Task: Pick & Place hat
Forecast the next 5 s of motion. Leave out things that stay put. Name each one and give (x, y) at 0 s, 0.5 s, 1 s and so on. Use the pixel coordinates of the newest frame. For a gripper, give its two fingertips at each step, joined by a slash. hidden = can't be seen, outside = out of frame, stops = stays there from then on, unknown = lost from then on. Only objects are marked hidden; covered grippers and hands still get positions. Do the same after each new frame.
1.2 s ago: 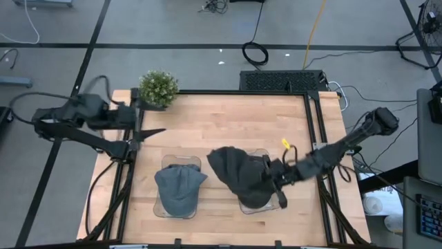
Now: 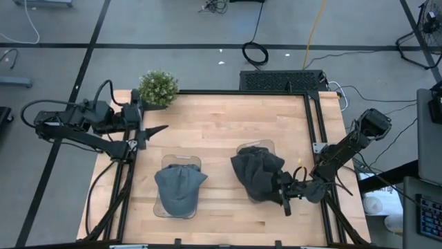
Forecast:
black baseball cap: (258, 174) (260, 172) (261, 171) (266, 167) (266, 167) (268, 168) stops
robot's left gripper: (167, 108)/(169, 126) (167, 107)/(169, 125) (167, 107)/(169, 125) (167, 108)/(169, 126) (167, 108)/(169, 126) (167, 108)/(169, 126) (167, 109)/(169, 126) (167, 109)/(169, 126) (165, 110)/(168, 128) (166, 123)/(167, 139) (169, 139)/(166, 154)
robot's right gripper: (261, 196)/(261, 193) (262, 193)/(262, 184) (273, 169)/(274, 160) (275, 158)/(278, 151) (280, 163)/(279, 157) (281, 159)/(282, 156) (288, 176)/(292, 176) (291, 189)/(294, 189) (291, 183)/(287, 177) (293, 140)/(294, 134) (285, 152)/(284, 146)

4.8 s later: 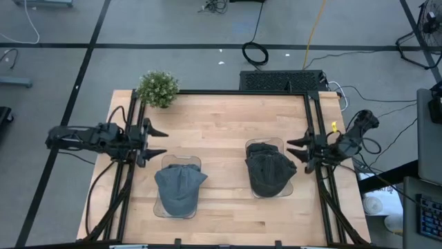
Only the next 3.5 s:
robot's right gripper: (287, 148)/(287, 142) (280, 150)/(280, 145) (276, 143)/(276, 137) (278, 145)/(277, 140) (279, 147)/(278, 143) (275, 137)/(275, 137) (274, 143)/(274, 143) (274, 145)/(274, 145)

